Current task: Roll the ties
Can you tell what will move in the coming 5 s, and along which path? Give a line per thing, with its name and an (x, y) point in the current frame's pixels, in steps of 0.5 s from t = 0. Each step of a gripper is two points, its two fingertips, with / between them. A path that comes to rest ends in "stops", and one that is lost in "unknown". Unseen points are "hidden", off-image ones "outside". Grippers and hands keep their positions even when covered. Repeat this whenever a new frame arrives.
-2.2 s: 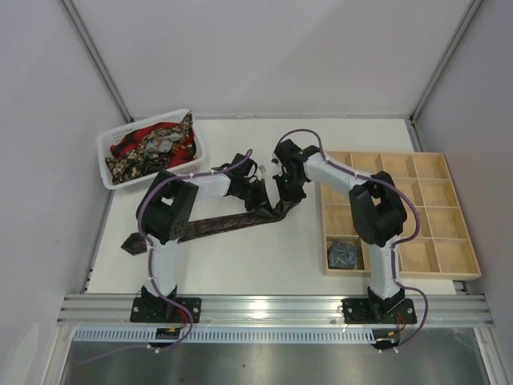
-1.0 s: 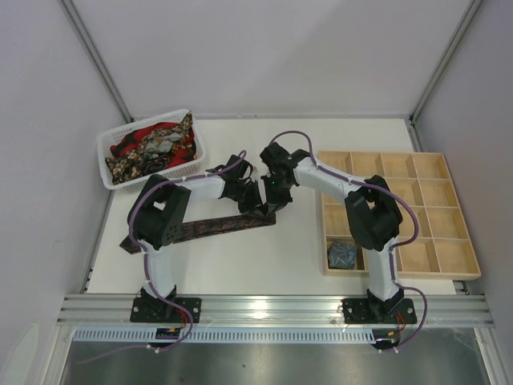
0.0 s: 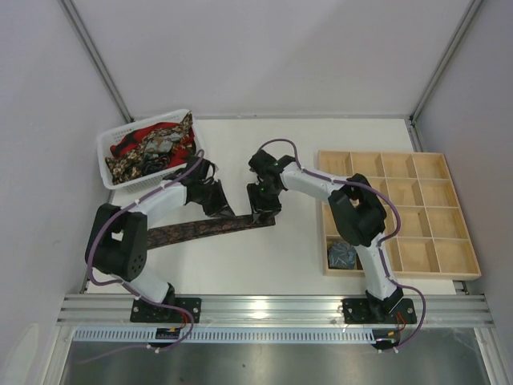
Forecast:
robot's left gripper: (234, 215)/(234, 215) (244, 210)/(244, 210) (259, 207)/(259, 207) (264, 207)/(264, 207) (257, 210)/(257, 210) (254, 212)/(254, 212) (254, 211)/(254, 211) (251, 214)/(252, 214) (257, 215)/(257, 215) (258, 213)/(258, 213) (248, 217)/(249, 217)
robot's right gripper: (254, 221)/(265, 220) (256, 215)/(266, 218) (267, 197)/(279, 202) (274, 202)/(284, 207) (270, 208)/(279, 213) (259, 209)/(266, 215) (261, 211)/(263, 212) (269, 207)/(271, 207) (270, 209)/(272, 209) (260, 209)/(262, 209) (257, 214)/(259, 213)

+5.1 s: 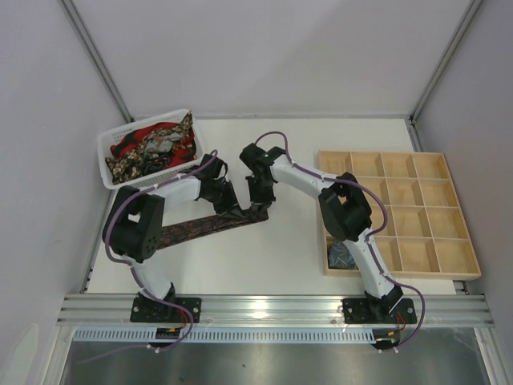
robot's left gripper: (243, 217)/(244, 216) (229, 213)/(230, 212) (236, 206)/(237, 205) (252, 198)/(252, 197) (254, 205)/(254, 204) (249, 210)/(250, 209) (249, 211)/(249, 210) (248, 211)/(249, 211) (247, 210)/(247, 210) (249, 213)/(250, 213) (255, 214)/(256, 214)
robot's right gripper: (255, 214)/(259, 213) (245, 215)/(259, 214) (247, 204)/(258, 209) (263, 182)/(273, 189) (268, 195)/(279, 205) (262, 205)/(272, 214) (255, 206)/(264, 212) (256, 212)/(256, 212) (261, 211)/(261, 212) stops

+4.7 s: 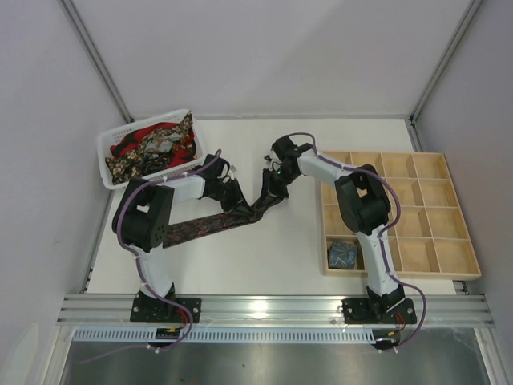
dark patterned tie: (208, 225) (208, 225) (211, 223) (214, 220) (216, 218) stops
robot's left gripper: (253, 214)/(253, 213) (257, 214)/(257, 214) (247, 214)/(248, 213) (254, 215)/(254, 215) (259, 211)/(259, 211) (247, 220)/(248, 220) (230, 213)/(231, 212) (226, 189)/(228, 187) (235, 171)/(235, 171) (245, 180)/(246, 180) (247, 189)/(247, 189)
robot's right gripper: (259, 209)/(261, 209) (260, 210)/(261, 210) (262, 211)/(263, 211) (263, 209)/(265, 209) (261, 209)/(263, 208) (256, 212)/(258, 212) (244, 212)/(257, 212) (236, 208)/(254, 210) (257, 203)/(264, 206) (257, 218)/(257, 218) (256, 224)/(256, 224)

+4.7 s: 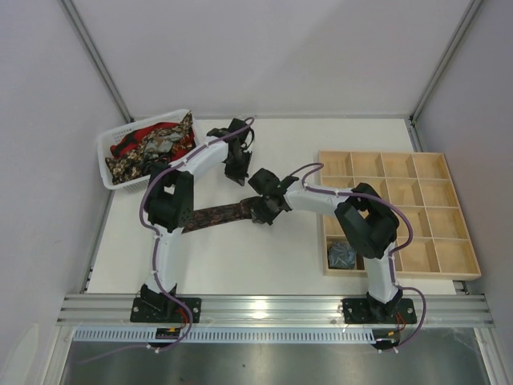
robot's left gripper: (244, 185)/(244, 185) (249, 193)/(249, 193) (250, 198)/(250, 198) (250, 200)/(250, 200) (244, 187)/(246, 187) (248, 185)/(250, 184) (257, 198)/(258, 198) (249, 195)/(249, 195) (245, 198)/(246, 198) (240, 203)/(240, 203) (238, 204)/(238, 204)
robot's right gripper: (255, 220)/(255, 220) (256, 224)/(256, 224) (255, 219)/(255, 219) (252, 214)/(252, 214) (263, 220)/(263, 220) (275, 190)/(290, 197) (266, 193)/(278, 200) (263, 192)/(270, 198) (259, 195)/(266, 202) (253, 197)/(261, 205) (246, 202)/(252, 209)

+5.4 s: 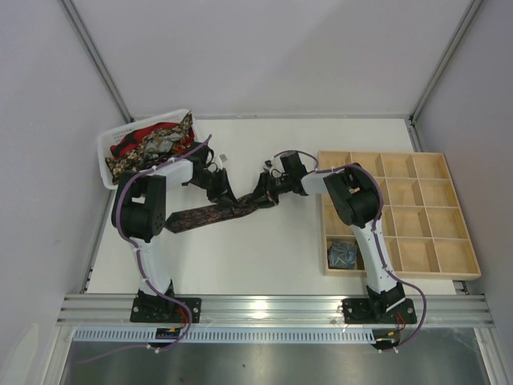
dark patterned tie: (216, 213) (224, 212) (229, 211) (231, 211) (230, 211) (229, 212) (230, 211) (228, 211) stops
robot's left gripper: (238, 205)/(238, 205) (236, 209)/(237, 209) (231, 212)/(231, 212) (234, 212)/(234, 212) (237, 207)/(238, 206) (251, 204)/(252, 203) (250, 204)/(251, 204) (248, 207)/(248, 207) (239, 206)/(240, 205) (229, 203)/(230, 202) (225, 201)/(226, 201)
robot's right gripper: (246, 204)/(249, 208) (253, 206)/(257, 208) (259, 206)/(264, 208) (262, 199)/(265, 202) (261, 198)/(266, 200) (260, 201)/(265, 201) (252, 194)/(258, 194) (251, 203)/(257, 202) (251, 202)/(256, 201) (242, 205)/(257, 201) (230, 199)/(247, 196)

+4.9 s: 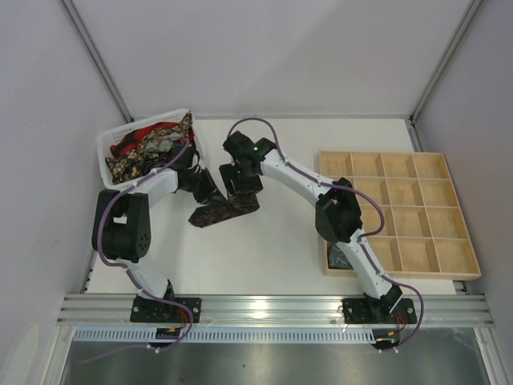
dark patterned tie: (226, 209) (226, 209) (226, 209) (224, 209) (226, 209) (227, 209) (226, 209) (238, 213) (244, 213) (243, 215) (240, 217)
robot's left gripper: (225, 201)/(226, 201) (238, 192)/(238, 191) (247, 195)/(248, 195) (240, 203)/(241, 203) (237, 204)/(237, 204) (235, 204)/(235, 204) (235, 205)/(235, 205) (246, 210)/(247, 209) (253, 211)/(253, 211) (251, 213)/(252, 213) (245, 218)/(246, 217)
robot's right gripper: (231, 201)/(248, 197) (258, 181)/(274, 186) (256, 187)/(268, 195) (250, 195)/(260, 203) (242, 201)/(251, 208) (239, 200)/(244, 204) (242, 203)/(244, 205) (257, 207)/(260, 208) (263, 204)/(267, 203) (255, 206)/(259, 204) (247, 212)/(252, 210)

